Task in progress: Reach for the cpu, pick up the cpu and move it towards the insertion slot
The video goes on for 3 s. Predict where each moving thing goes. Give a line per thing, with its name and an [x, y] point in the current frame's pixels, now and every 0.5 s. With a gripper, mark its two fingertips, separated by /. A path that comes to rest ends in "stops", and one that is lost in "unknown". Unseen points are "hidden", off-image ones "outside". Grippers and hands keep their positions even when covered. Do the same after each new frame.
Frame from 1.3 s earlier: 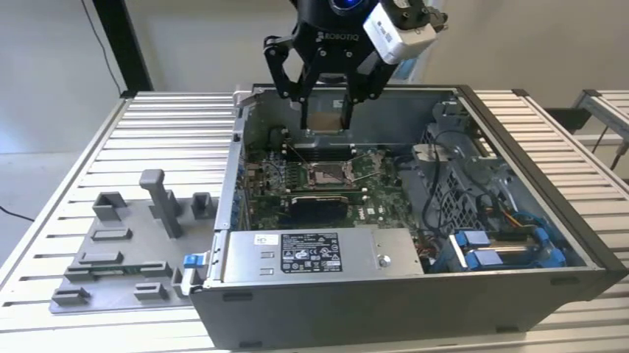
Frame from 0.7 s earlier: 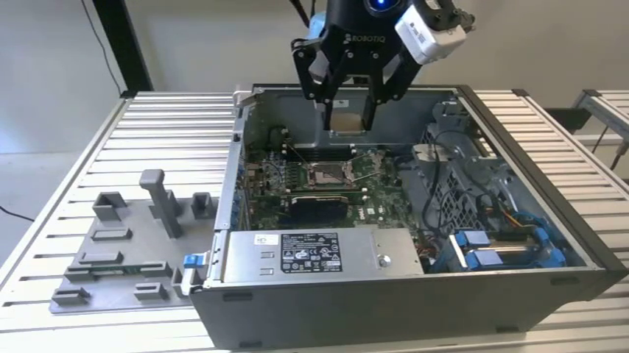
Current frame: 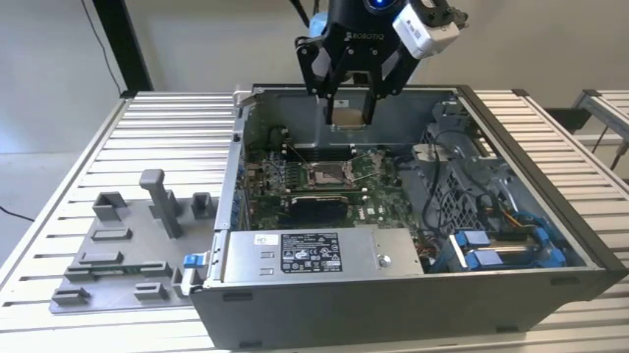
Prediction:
square cpu chip: [348, 119] [345, 111] [342, 105] [341, 99] [339, 93] [337, 88] [336, 84]
gripper: [347, 126]/[347, 126] [344, 119]/[344, 119] [342, 110]/[342, 110] [340, 102]/[340, 102] [338, 94]/[338, 94] [336, 88]/[336, 88] [336, 88]/[336, 88]

